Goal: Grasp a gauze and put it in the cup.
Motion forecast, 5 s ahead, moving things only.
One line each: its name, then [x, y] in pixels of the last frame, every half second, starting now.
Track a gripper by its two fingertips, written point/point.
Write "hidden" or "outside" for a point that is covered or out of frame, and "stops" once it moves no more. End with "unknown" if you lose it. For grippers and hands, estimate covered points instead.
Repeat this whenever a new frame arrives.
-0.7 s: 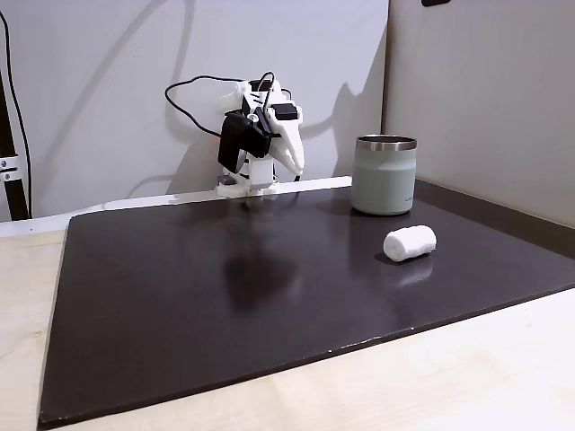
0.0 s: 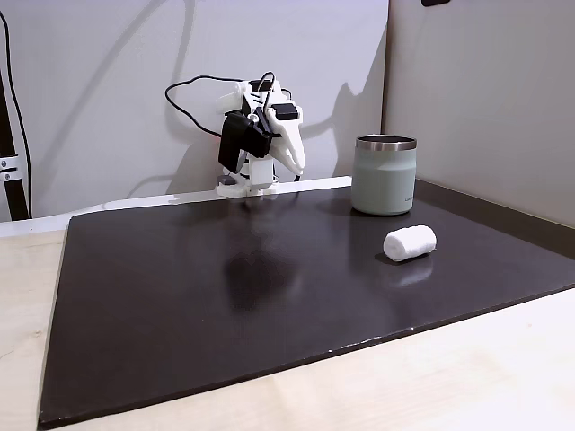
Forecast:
white gauze roll: [410, 243] [410, 243] [410, 243] [410, 243] [410, 243] [409, 242] [408, 241] [407, 239] [401, 200] [395, 151] [388, 102]
white robot gripper: [302, 174]/[298, 173] [319, 170]/[316, 170] [337, 166]/[333, 167] [369, 182]/[360, 180] [403, 208]/[386, 203] [413, 224]/[395, 219] [412, 235]/[395, 230] [410, 246]/[395, 240] [406, 208]/[389, 203] [401, 158]/[381, 155] [395, 109]/[373, 106]

